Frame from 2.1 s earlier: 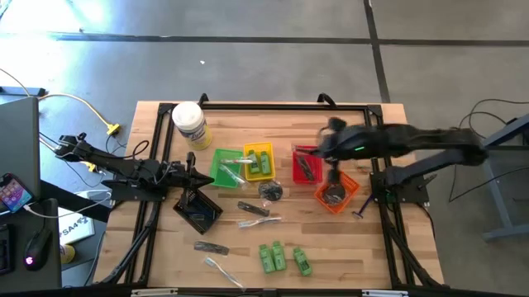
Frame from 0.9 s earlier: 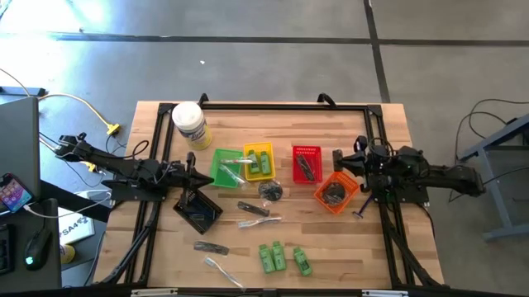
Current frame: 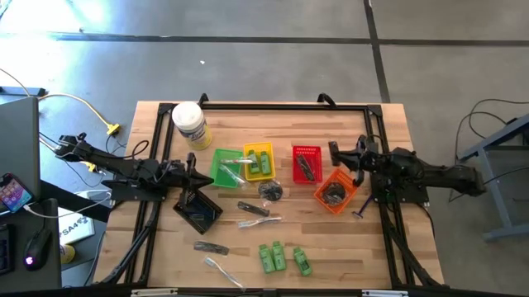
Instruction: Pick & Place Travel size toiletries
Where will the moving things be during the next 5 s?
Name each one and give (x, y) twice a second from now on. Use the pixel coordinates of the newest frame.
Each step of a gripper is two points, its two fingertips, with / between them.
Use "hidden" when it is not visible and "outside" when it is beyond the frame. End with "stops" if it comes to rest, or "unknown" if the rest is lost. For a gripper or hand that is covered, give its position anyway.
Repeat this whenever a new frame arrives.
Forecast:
robot's right gripper: (335, 154)/(335, 154) (326, 147)/(327, 147) (308, 156)/(308, 156) (303, 160)/(303, 160) (309, 161)/(309, 161) (309, 164)/(309, 164) (302, 166)/(306, 163) (301, 162)/(306, 156) (318, 152)/(318, 149) (329, 165)/(329, 165) (327, 170)/(327, 170)

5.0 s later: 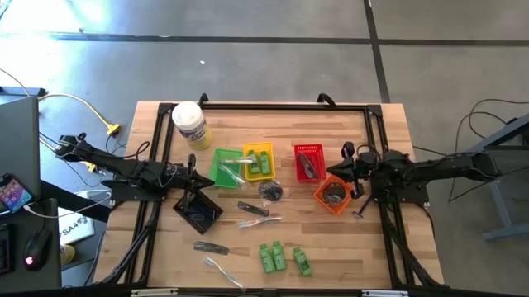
robot's right gripper: (327, 170)/(327, 170) (324, 171)/(324, 171) (323, 165)/(323, 165) (320, 171)/(320, 171) (320, 169)/(320, 169) (318, 174)/(318, 174) (320, 170)/(320, 170) (320, 174)/(320, 174) stops

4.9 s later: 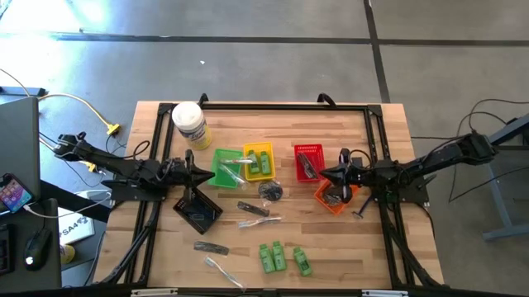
robot's left gripper: (215, 176)/(215, 176) (216, 176)/(216, 176) (216, 176)/(216, 176) (216, 175)/(216, 175) (221, 183)/(221, 183) (237, 193)/(237, 195) (242, 193)/(242, 198) stops

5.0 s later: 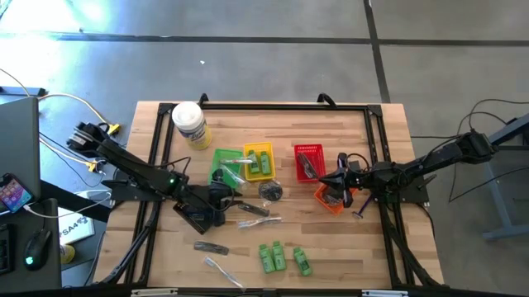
round black item in clear wrap: (270, 192) (270, 192) (270, 192) hidden hidden hidden hidden hidden (248, 176) (236, 180) (245, 185)
robot's left gripper: (243, 196)/(243, 202) (247, 197)/(248, 205) (271, 191)/(272, 202) (281, 193)/(283, 204) (276, 189)/(278, 199) (278, 193)/(280, 200) (281, 206)/(281, 206) (273, 196)/(273, 196) (249, 187)/(249, 187) (232, 188)/(232, 188) (239, 194)/(239, 194)

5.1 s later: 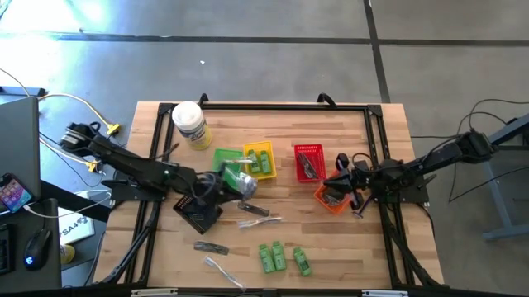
round black item in clear wrap: (247, 186) (287, 186) (315, 194) (330, 196) (338, 194) (335, 189) stops
robot's left gripper: (246, 197)/(246, 197) (285, 197)/(285, 197) (312, 204)/(312, 204) (334, 203)/(334, 203) (339, 196)/(339, 196) (336, 195)/(336, 195) (334, 197)/(332, 207) (296, 223)/(295, 225) (248, 189)/(248, 189) (223, 182)/(223, 182) (211, 171)/(211, 171)
robot's right gripper: (324, 184)/(324, 184) (340, 190)/(340, 190) (342, 178)/(342, 178) (345, 171)/(345, 171) (344, 170)/(344, 170) (343, 170)/(343, 170) (342, 172)/(342, 172) (343, 174)/(343, 174) (341, 177)/(341, 177) (333, 194)/(333, 194) (329, 191)/(329, 191)

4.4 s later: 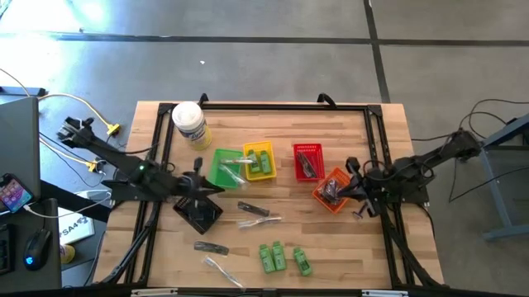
robot's left gripper: (225, 188)/(225, 188) (211, 170)/(211, 170) (214, 175)/(214, 175) (215, 177)/(215, 177) (220, 180)/(220, 180) (230, 186)/(230, 186) (222, 185)/(222, 185) (210, 182)/(210, 182) (203, 172)/(203, 172) (203, 176)/(203, 176) (204, 178)/(204, 178)
robot's right gripper: (337, 195)/(337, 195) (330, 192)/(330, 192) (325, 185)/(325, 185) (325, 185)/(325, 185) (322, 188)/(322, 188) (321, 190)/(321, 190) (321, 189)/(321, 189) (322, 187)/(322, 187) (324, 175)/(324, 175) stops

